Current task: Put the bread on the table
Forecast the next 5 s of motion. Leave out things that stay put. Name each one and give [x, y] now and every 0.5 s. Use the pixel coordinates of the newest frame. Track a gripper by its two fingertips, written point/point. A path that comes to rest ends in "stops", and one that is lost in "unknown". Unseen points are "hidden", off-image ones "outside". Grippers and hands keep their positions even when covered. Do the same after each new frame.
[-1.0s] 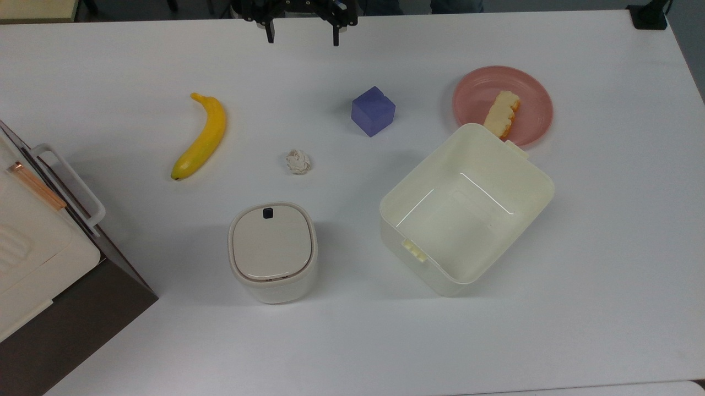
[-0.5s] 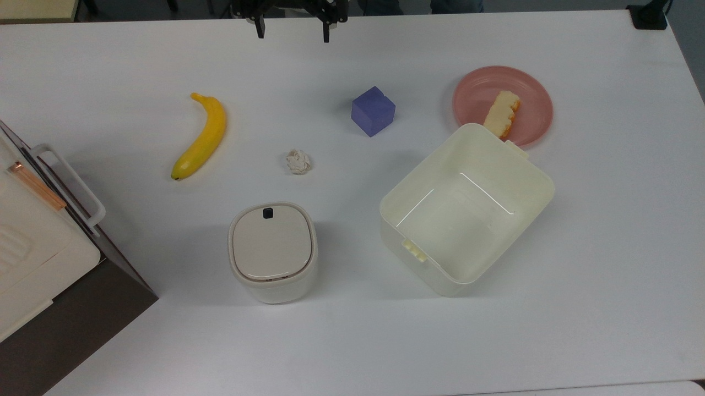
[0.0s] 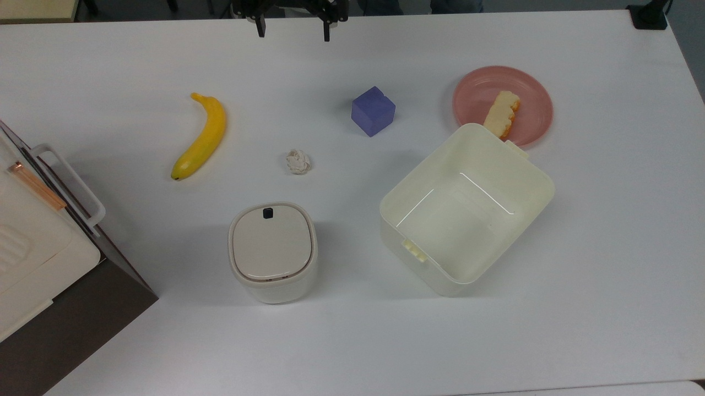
slice of bread: [501, 114] [501, 114] [501, 114] [501, 114] [504, 116] [499, 114] [439, 110] [358, 114] [330, 113] stops
gripper: [267, 34]/[327, 40] [294, 43]/[352, 46] [405, 69]/[459, 73] [489, 70]/[538, 80] [495, 110]/[539, 121] [500, 119]/[519, 123] [451, 92]/[455, 93] [353, 110]/[357, 111] [291, 107]/[333, 113] [249, 88]/[302, 88] [225, 71]/[284, 73]

